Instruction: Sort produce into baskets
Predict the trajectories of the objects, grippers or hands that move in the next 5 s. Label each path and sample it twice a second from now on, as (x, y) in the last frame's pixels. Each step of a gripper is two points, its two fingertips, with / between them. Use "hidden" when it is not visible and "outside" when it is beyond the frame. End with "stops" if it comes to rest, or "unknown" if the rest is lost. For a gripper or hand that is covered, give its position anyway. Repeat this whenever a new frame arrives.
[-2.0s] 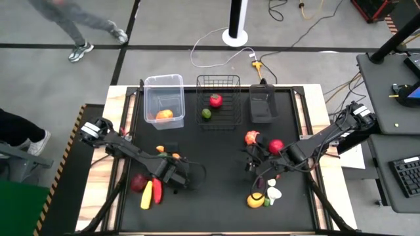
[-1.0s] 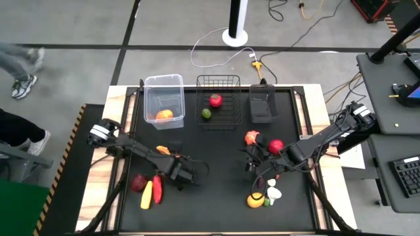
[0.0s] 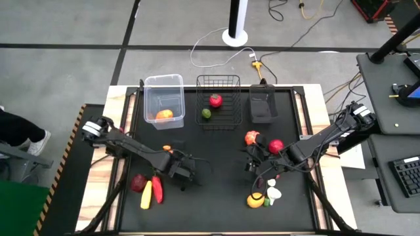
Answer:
small orange carrot: (169, 151) (171, 133) (173, 116) (170, 92) (167, 89) (168, 89) (168, 90) (170, 94) (174, 102) (178, 108) (177, 108)
left gripper: (174, 149)/(169, 157) (172, 131)/(172, 138) (171, 112)/(175, 120) (168, 89)/(171, 97) (167, 86)/(169, 93) (167, 87)/(171, 93) (166, 88)/(173, 93) (165, 89)/(175, 94) (165, 88)/(177, 94) (166, 91)/(179, 99) (171, 112)/(181, 121)

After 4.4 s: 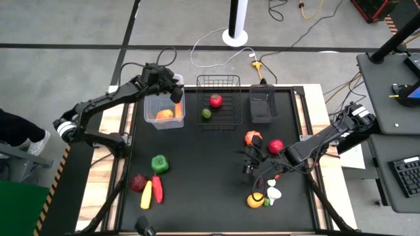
left gripper: (165, 87)/(179, 94) (170, 108)/(180, 116) (175, 128)/(182, 138) (179, 145)/(183, 155) (180, 145)/(184, 155) (180, 142)/(183, 152) stops
right gripper: (240, 152)/(251, 142) (238, 151)/(250, 141) (236, 150)/(248, 140) (236, 150)/(247, 140) (240, 155)/(247, 142) (246, 156)/(254, 145) (250, 159)/(262, 150) (254, 164)/(267, 158) (258, 167)/(269, 163) (260, 168)/(267, 165) (257, 163)/(262, 160)

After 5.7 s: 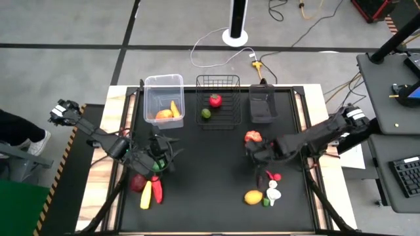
left gripper: (180, 139)/(184, 149) (181, 140)/(185, 150) (182, 141)/(186, 151) (181, 143)/(186, 153) (174, 148)/(184, 158) (157, 155)/(174, 161) (150, 172)/(168, 176) (147, 179)/(167, 182) (148, 181)/(165, 183) (149, 184)/(164, 185) (151, 186)/(164, 187)
right gripper: (250, 151)/(255, 147) (253, 131)/(257, 128) (255, 110)/(260, 108) (253, 108)/(263, 103) (250, 110)/(260, 104) (245, 127)/(254, 120) (245, 134)/(254, 128) stops

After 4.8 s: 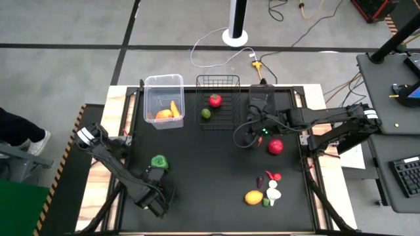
long red pepper: hidden hidden hidden hidden hidden hidden (169, 139) (161, 101) (163, 95) stops
left gripper: (150, 186)/(164, 186) (151, 187)/(163, 187) (152, 187)/(163, 188) (152, 187)/(161, 188) (154, 182)/(163, 184) (160, 164)/(170, 167) (164, 140)/(173, 143) (157, 102)/(166, 103) (160, 93)/(167, 98) stops

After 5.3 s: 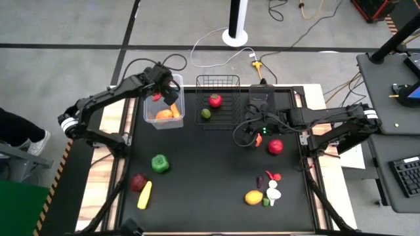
long red pepper: (161, 94) (166, 103) stops
left gripper: (160, 90)/(165, 97) (158, 88)/(170, 101) (160, 95)/(173, 108) (162, 108)/(178, 120) (163, 131)/(178, 141) (157, 139)/(173, 150) (149, 143)/(166, 155) stops
right gripper: (243, 134)/(253, 127) (243, 134)/(253, 127) (243, 134)/(253, 127) (243, 134)/(253, 127) (243, 134)/(253, 127) (244, 139)/(253, 131) (246, 147)/(254, 135) (244, 161)/(255, 149) (243, 178)/(258, 168) (244, 190)/(262, 183) (245, 196)/(263, 191)

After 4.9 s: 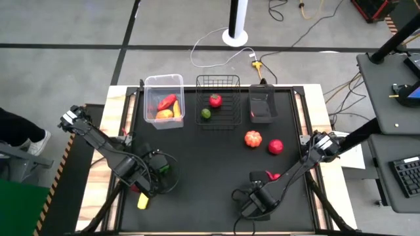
yellow lemon: hidden hidden hidden (223, 168) (214, 128) (223, 93) (228, 84) (225, 97) (222, 104) (220, 110) (219, 115)
right gripper: (245, 196)/(264, 191) (245, 197)/(262, 191) (245, 198)/(259, 192) (225, 179)/(231, 166) (215, 136)/(215, 122) (222, 100)/(224, 87) (227, 91)/(229, 78) (225, 104)/(227, 91) (223, 111)/(223, 98) (222, 117)/(220, 104) (222, 123)/(216, 106)

